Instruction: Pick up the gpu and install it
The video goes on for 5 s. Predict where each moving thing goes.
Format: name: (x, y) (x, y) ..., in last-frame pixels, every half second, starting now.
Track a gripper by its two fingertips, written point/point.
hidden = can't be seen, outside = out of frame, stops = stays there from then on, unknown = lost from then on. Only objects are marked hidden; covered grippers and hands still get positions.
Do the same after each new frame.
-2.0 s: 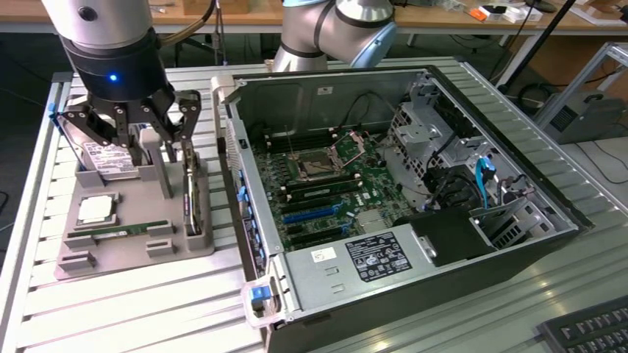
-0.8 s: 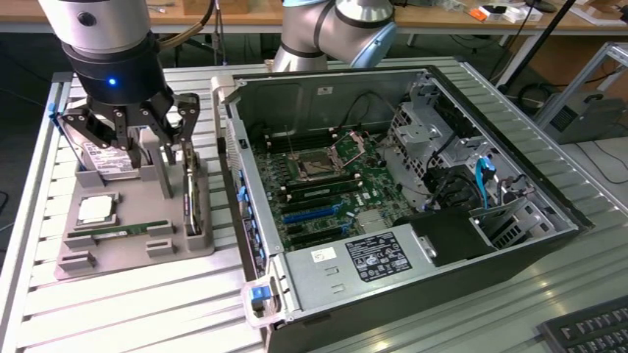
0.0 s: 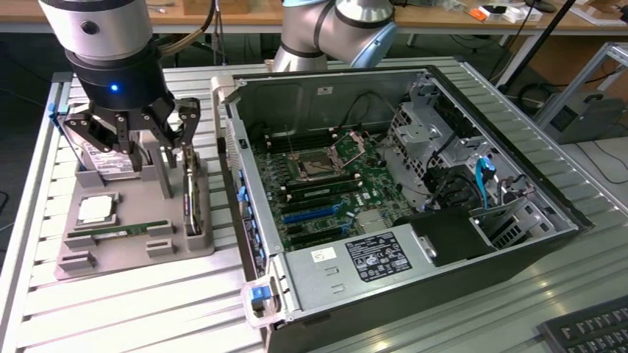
robot gripper: (137, 171)/(174, 167) (138, 172)/(174, 169) (139, 174)/(175, 170) (139, 176)/(175, 172) (140, 178)/(175, 174) (141, 179)/(176, 175) (141, 181)/(176, 177) (142, 182)/(177, 178) (143, 184)/(178, 180) stops

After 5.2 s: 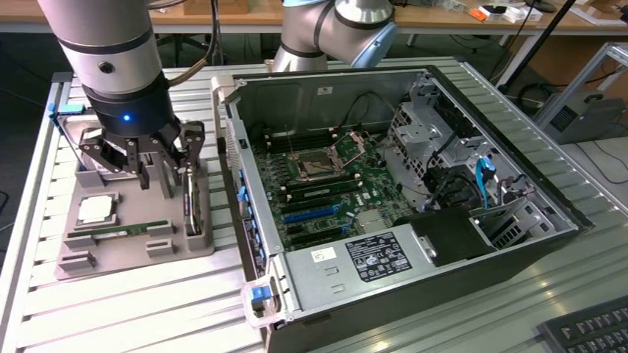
robot gripper: (145, 188)/(180, 184) (157, 190)/(189, 187) (168, 192)/(198, 189) (174, 193)/(201, 191) (177, 193)/(199, 191) (180, 193)/(197, 191) stops

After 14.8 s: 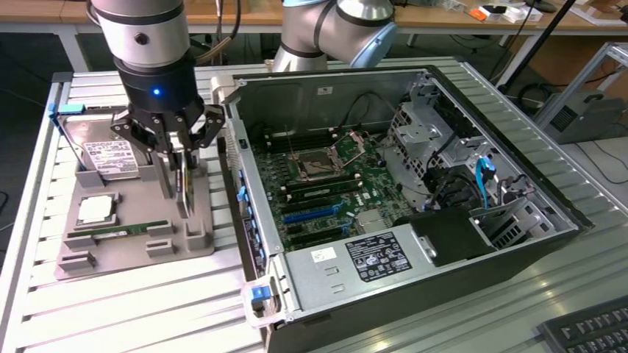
graphics card: (185, 175) (184, 173) (184, 172) (184, 171) (183, 169) (182, 168) (182, 167) (182, 166) stops
robot gripper: (174, 171)/(190, 169) (173, 169)/(190, 167) (172, 167)/(190, 165) (172, 166)/(189, 164) (172, 164)/(189, 162) (171, 163)/(188, 161) (171, 162)/(188, 160) (171, 160)/(188, 158) (170, 159)/(188, 157) stops

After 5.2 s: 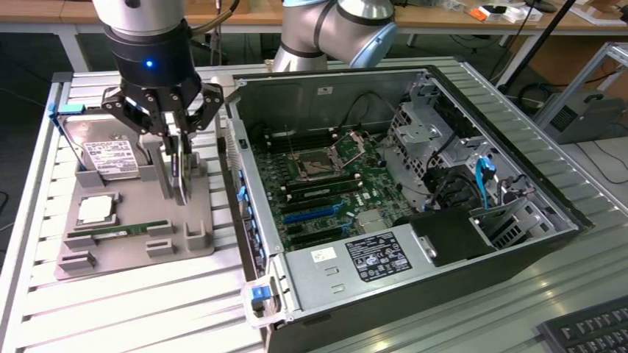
graphics card: (181, 161) (180, 159) (179, 157) (178, 155) (178, 153) (178, 150) (177, 149) (176, 148) (176, 146) stops
robot gripper: (169, 155)/(186, 153) (168, 153)/(186, 151) (168, 151)/(186, 149) (167, 148)/(185, 146) (167, 146)/(185, 144) (166, 144)/(185, 142) (165, 143)/(184, 141) (165, 141)/(183, 139) (164, 139)/(183, 137) stops

